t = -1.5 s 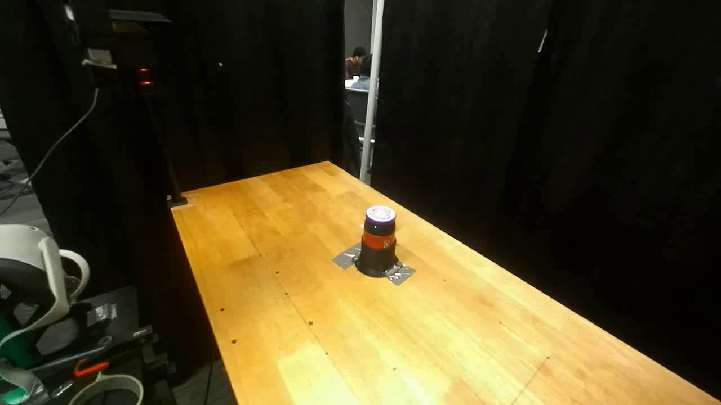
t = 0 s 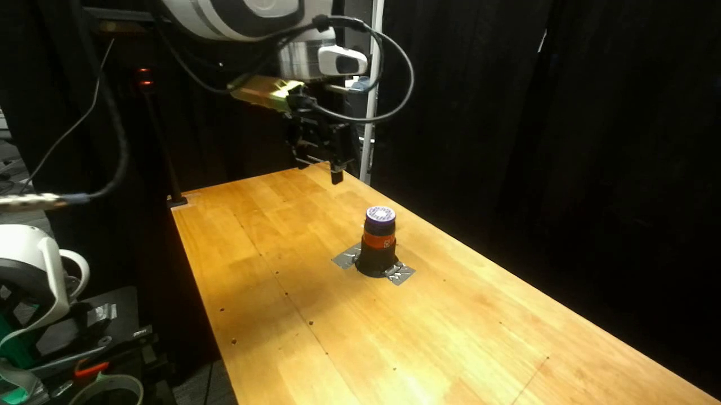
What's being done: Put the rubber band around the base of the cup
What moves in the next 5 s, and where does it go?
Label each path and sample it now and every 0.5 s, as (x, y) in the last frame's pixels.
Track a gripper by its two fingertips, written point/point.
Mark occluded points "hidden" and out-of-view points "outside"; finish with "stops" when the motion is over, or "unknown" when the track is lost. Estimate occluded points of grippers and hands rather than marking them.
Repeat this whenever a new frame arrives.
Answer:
rubber band: (319, 168) (344, 182) (369, 196) (382, 209) (385, 218) (388, 218) (385, 222) (379, 220) (365, 221) stops
gripper: (338, 182)/(306, 168) (384, 202)/(353, 186) (393, 209)/(364, 193) (396, 223)/(369, 206) (400, 231)/(374, 214) (404, 230)/(378, 213) (399, 236)/(374, 219) (393, 235)/(367, 219) (367, 235)/(341, 221) (357, 232)/(330, 222) (360, 225)/(335, 217)

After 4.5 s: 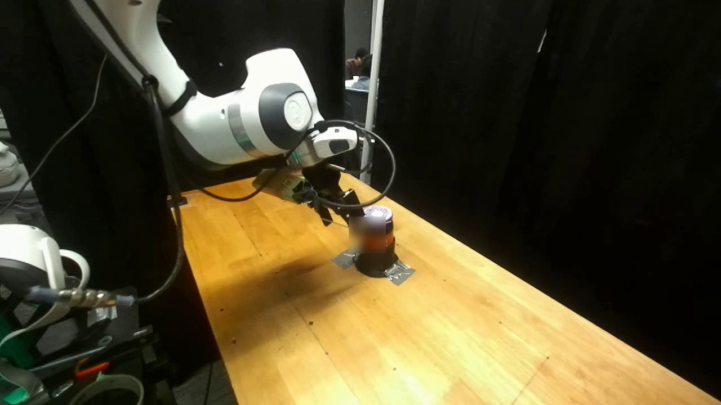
rubber band: (360, 223) (363, 222) (360, 226) (357, 226) (359, 226) (381, 224) stops
gripper: (356, 233)/(329, 223) (359, 225)/(334, 217) (343, 233)/(327, 226) (333, 234)/(330, 232) (327, 235)/(324, 233) (319, 234)/(318, 232) (311, 237)/(307, 234) (308, 254)/(290, 246) (315, 277)/(293, 267) (314, 258)/(291, 249) (314, 190)/(289, 188)

